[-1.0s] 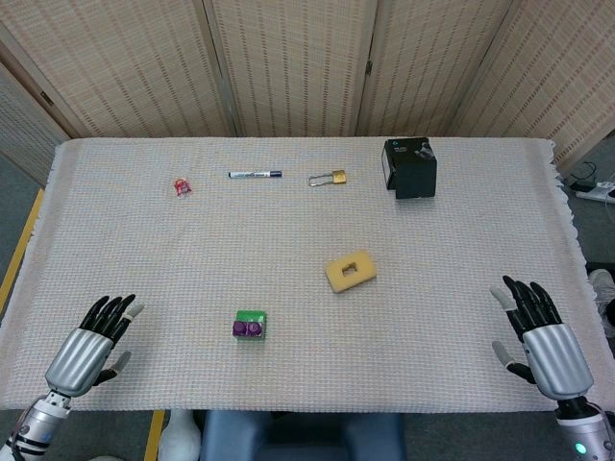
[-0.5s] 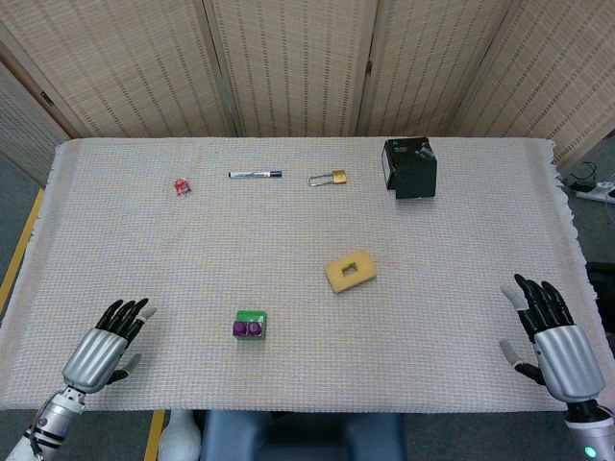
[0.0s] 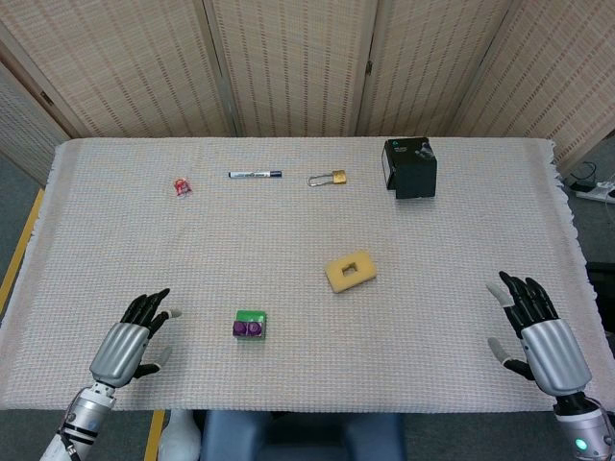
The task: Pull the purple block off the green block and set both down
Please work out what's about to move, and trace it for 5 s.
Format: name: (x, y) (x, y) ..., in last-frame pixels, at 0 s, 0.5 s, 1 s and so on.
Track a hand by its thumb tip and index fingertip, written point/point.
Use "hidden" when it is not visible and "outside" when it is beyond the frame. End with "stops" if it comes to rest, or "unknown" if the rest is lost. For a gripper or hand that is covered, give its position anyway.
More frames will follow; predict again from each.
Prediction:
purple block: (247, 328) (247, 328) (247, 328) (247, 328) (248, 329) (251, 330) (258, 327) (267, 326) (273, 318) (278, 319) (286, 322)
green block: (251, 325) (251, 325) (251, 325) (251, 325) (251, 325) (256, 325) (267, 321) (280, 318) (285, 310) (291, 312) (298, 314)
left robot hand: (170, 348)/(181, 313) (209, 347)/(221, 311) (234, 350)/(243, 313) (236, 344)/(246, 315) (238, 343)/(247, 316) (244, 342)/(250, 317) (253, 337)/(255, 315) (264, 336)/(267, 314) (270, 329)/(272, 307) (275, 330)/(277, 308) (282, 332)/(285, 311)
right robot hand: (489, 338)/(486, 283) (496, 335)/(497, 280) (490, 339)/(485, 283) (492, 333)/(489, 278) (496, 329)/(493, 273) (491, 329)/(487, 274) (469, 329)/(462, 274) (393, 334)/(377, 278) (334, 337)/(317, 280) (321, 332)/(306, 274) (312, 334)/(297, 283)

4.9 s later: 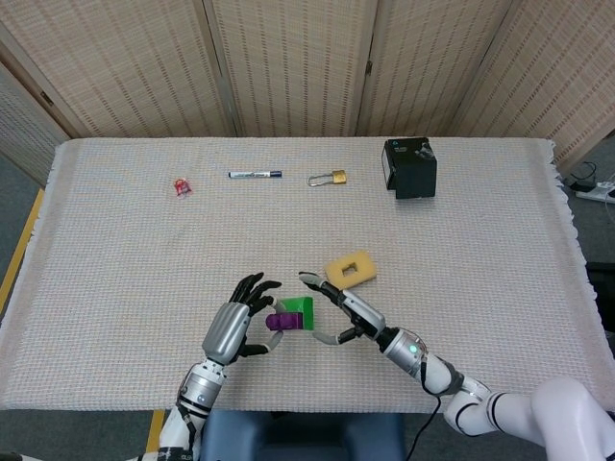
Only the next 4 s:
purple block: (284, 321) (290, 324) (289, 322) (284, 318) (261, 312) (234, 309) (230, 317) (239, 322) (241, 323)
green block: (297, 313) (301, 317) (297, 314) (303, 312) (328, 305) (381, 315) (409, 322) (385, 318) (373, 315)
left robot hand: (281, 331)/(283, 310) (286, 335)/(288, 314) (284, 334)/(285, 311) (279, 328)/(282, 307) (256, 321)/(259, 301) (229, 319)/(231, 300) (225, 327)/(226, 309) (232, 336)/(237, 295) (189, 337)/(201, 289)
right robot hand: (313, 333)/(299, 277) (308, 335)/(293, 299) (304, 332)/(289, 298) (314, 328)/(301, 294) (339, 321)/(326, 287) (390, 331)/(378, 296) (418, 339)/(405, 305) (428, 342)/(411, 295) (458, 334)/(445, 279)

